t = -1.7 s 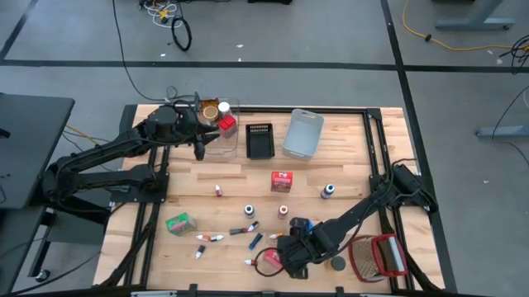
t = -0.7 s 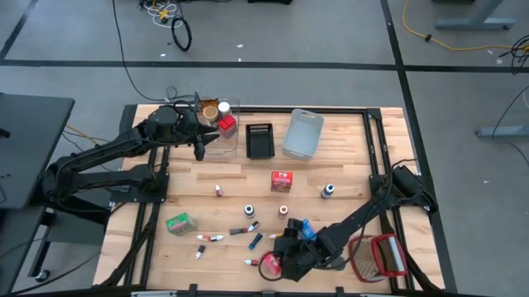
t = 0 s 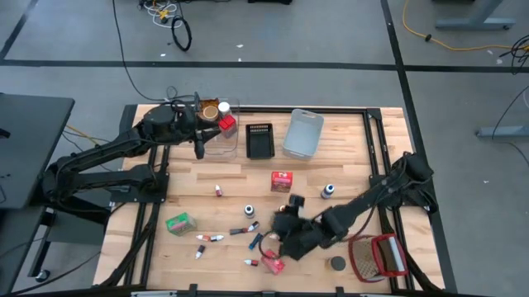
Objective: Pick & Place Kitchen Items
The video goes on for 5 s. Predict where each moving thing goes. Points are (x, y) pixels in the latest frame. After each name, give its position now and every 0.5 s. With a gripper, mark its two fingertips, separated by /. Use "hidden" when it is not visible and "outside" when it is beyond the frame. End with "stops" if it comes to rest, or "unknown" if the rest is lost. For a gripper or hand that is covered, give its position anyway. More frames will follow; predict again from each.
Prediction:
green-lidded spice jar: hidden (252, 176) (249, 168) (249, 161) (249, 158) (246, 157) (247, 155) (253, 154) (249, 152) (250, 144) (255, 141)
robot's left gripper: (219, 125)/(221, 131) (223, 135)/(223, 143) (233, 143)/(233, 155) (243, 152)/(241, 165) (245, 154)/(243, 167) (247, 153)/(245, 167) (246, 153)/(244, 166) (238, 146)/(237, 160) (243, 146)/(243, 159) (247, 140)/(249, 152) (245, 133)/(249, 148)
robot's right gripper: (270, 223)/(273, 210) (249, 184)/(251, 172) (243, 171)/(244, 158) (241, 166)/(242, 153) (238, 164)/(238, 152) (236, 164)/(236, 152) (239, 163)/(240, 150) (248, 161)/(249, 149) (241, 155)/(243, 143) (243, 149)/(244, 138) (246, 147)/(247, 136)

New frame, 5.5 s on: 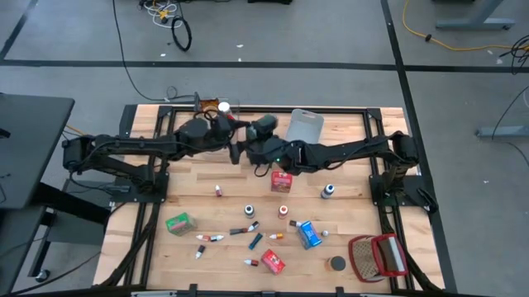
green-lidded spice jar: (263, 126) (256, 126) (258, 129) (256, 128) (246, 120) (223, 116) (208, 123) (204, 128) hidden hidden (204, 130)
robot's left gripper: (249, 123)/(256, 138) (249, 120)/(256, 134) (249, 122)/(255, 132) (249, 122)/(254, 133) (240, 115)/(247, 125) (213, 113)/(222, 123) (199, 128)/(208, 137) (206, 136)/(213, 144) (207, 133)/(214, 141) (203, 124)/(211, 135) (202, 118)/(210, 128)
robot's right gripper: (253, 133)/(252, 124) (248, 133)/(247, 124) (249, 133)/(250, 123) (246, 136)/(249, 124) (247, 141)/(251, 128) (245, 151)/(249, 138) (243, 162)/(246, 149) stops

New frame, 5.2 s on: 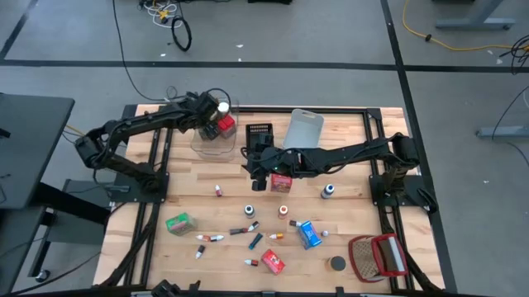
robot's left gripper: (202, 113)/(212, 122) (201, 105)/(211, 115) (210, 119)/(217, 131) (210, 120)/(218, 131) (212, 118)/(219, 128) (213, 114)/(220, 123) (213, 114)/(220, 123) (213, 109)/(221, 119) stops
robot's right gripper: (242, 165)/(244, 151) (234, 161)/(237, 146) (251, 171)/(256, 157) (292, 235)/(291, 222) (320, 254)/(322, 241) (322, 256)/(317, 241) (335, 278)/(329, 263) (338, 274)/(329, 261) (343, 273)/(333, 261) (342, 272)/(332, 259) (344, 266)/(335, 255)

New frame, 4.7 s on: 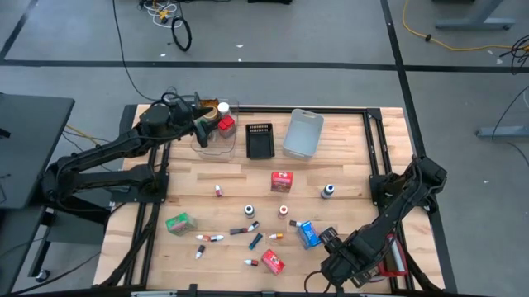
blue box: (309, 234) (309, 234) (309, 234) (309, 234) (309, 234) (309, 234) (309, 234) (309, 234) (308, 233) (301, 227) (293, 219)
robot's right gripper: (342, 267)/(333, 254) (347, 269)/(339, 258) (349, 273)/(340, 258) (351, 283)/(345, 267) (353, 278)/(346, 263) (345, 275)/(337, 260) (351, 280)/(343, 267) (351, 270)/(343, 258) (343, 275)/(338, 262) (312, 260)/(309, 248) (291, 251)/(290, 238)

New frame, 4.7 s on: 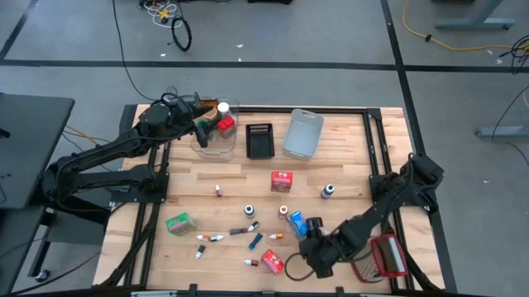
orange spice jar with black lid: hidden (285, 240) (267, 215) (259, 181) (259, 155) (255, 153) (255, 153) (250, 151) (248, 151) stops
blue box: (298, 225) (289, 214) hidden (283, 215) stops
robot's left gripper: (213, 108)/(221, 118) (213, 108)/(221, 118) (213, 108)/(221, 119) (213, 108)/(221, 119) (213, 108)/(221, 119) (213, 102)/(220, 113) (221, 122)/(224, 136) (238, 140)/(239, 156) (249, 143)/(249, 162) (250, 145)/(250, 158) (250, 143)/(251, 156)
robot's right gripper: (305, 255)/(303, 242) (280, 245)/(279, 232) (262, 222)/(261, 209) (252, 187)/(253, 175) (250, 164)/(251, 152) (249, 159)/(250, 148) (248, 158)/(249, 146) (243, 158)/(243, 146) (236, 158)/(237, 146) (232, 156)/(233, 143) (234, 148)/(236, 135)

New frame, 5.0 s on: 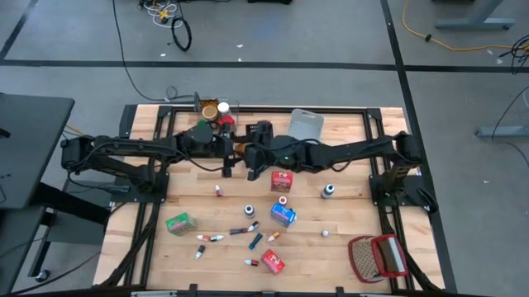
robot's left gripper: (250, 143)/(251, 156) (252, 140)/(253, 153) (253, 138)/(254, 151) (255, 144)/(254, 157) (255, 144)/(255, 158) (256, 144)/(255, 158) (255, 141)/(253, 156) (256, 148)/(254, 162) (256, 147)/(255, 161) (254, 138)/(256, 156) (248, 132)/(253, 152)
robot's right gripper: (234, 148)/(236, 135) (267, 148)/(273, 133) (258, 162)/(263, 147) (263, 157)/(265, 140) (262, 150)/(267, 134) (263, 162)/(264, 141) (260, 160)/(262, 140) (244, 162)/(246, 142) (244, 162)/(244, 148) (246, 155)/(247, 142) (257, 145)/(260, 134)

